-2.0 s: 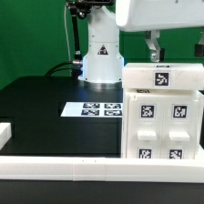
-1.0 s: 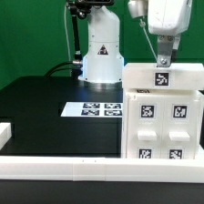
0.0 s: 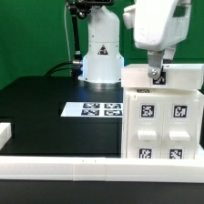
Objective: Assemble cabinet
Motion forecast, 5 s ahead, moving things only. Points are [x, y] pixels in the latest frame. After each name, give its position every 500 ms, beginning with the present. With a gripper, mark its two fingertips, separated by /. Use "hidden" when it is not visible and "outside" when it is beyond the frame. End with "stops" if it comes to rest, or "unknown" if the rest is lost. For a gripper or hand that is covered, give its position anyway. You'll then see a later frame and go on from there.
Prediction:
gripper: [156, 75]/[164, 70] [148, 74]/[171, 72] [144, 73]/[179, 74] [148, 72]/[181, 75] [154, 73]/[177, 76] [164, 74]/[168, 77] [167, 74]/[166, 79] [169, 59]/[177, 62] [159, 60]/[187, 61] [155, 64]/[197, 62] [155, 64]/[192, 59]

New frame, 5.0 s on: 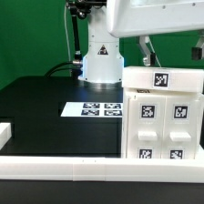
gripper: [155, 64]/[192, 59] [154, 65]/[184, 60] [165, 66]/[171, 63] [160, 74]/[169, 69] [157, 73]/[170, 70] [148, 73]/[177, 72] [146, 72]/[182, 73] [148, 72]/[180, 74] [152, 72]/[175, 75] [163, 72]/[166, 76] [170, 72]/[160, 77]

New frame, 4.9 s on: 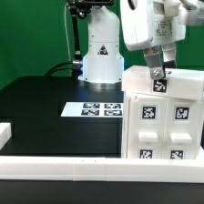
gripper: [169, 72]/[160, 77] [170, 70]/[165, 75] [167, 61]/[181, 64] [159, 59]/[197, 58] [156, 62]/[200, 59] [159, 64]/[195, 58] [158, 66]/[184, 60] [156, 78]/[182, 70] [155, 78]/[179, 73] [147, 77]/[182, 74] [145, 76]/[180, 76]

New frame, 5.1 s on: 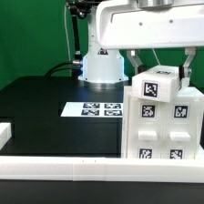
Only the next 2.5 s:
white cabinet top: [160, 84] [163, 83] [165, 83] [164, 83] [164, 83] [163, 82]
gripper: [145, 76]/[180, 76] [150, 74]/[169, 78] [154, 73]/[165, 78] [160, 72]/[158, 79] [161, 71]/[158, 78] [165, 43]/[164, 43]

